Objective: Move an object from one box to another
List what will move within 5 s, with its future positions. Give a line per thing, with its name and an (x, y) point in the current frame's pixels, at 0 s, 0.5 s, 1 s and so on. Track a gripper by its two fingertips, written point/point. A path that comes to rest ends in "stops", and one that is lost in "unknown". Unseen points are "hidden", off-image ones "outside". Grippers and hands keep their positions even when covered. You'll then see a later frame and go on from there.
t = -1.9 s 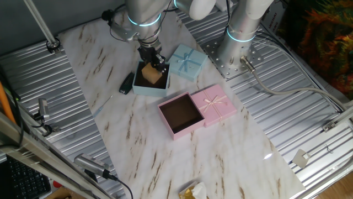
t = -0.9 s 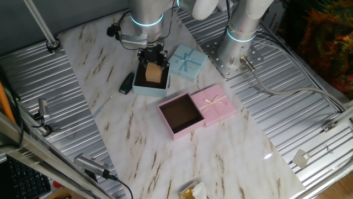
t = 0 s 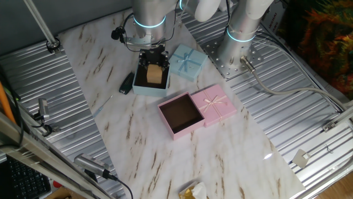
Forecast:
wooden block: (154, 74) (154, 75) (152, 77) (150, 78) (149, 78) (146, 78) stops
gripper: (161, 70)/(148, 69) (161, 72)/(148, 71) (159, 73)/(146, 72) (157, 75)/(144, 74) (156, 75)/(143, 73) (153, 76)/(140, 74) stops

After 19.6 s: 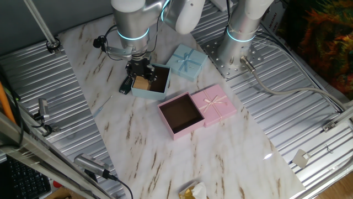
gripper: (149, 83)/(137, 81) (149, 83)/(136, 81) (149, 83)/(136, 81) (149, 83)/(136, 81) (149, 83)/(136, 81) (149, 83)/(136, 81) (149, 83)/(136, 81) (149, 82)/(136, 79) (145, 81)/(133, 76) (135, 85)/(129, 79) (131, 87)/(126, 80)

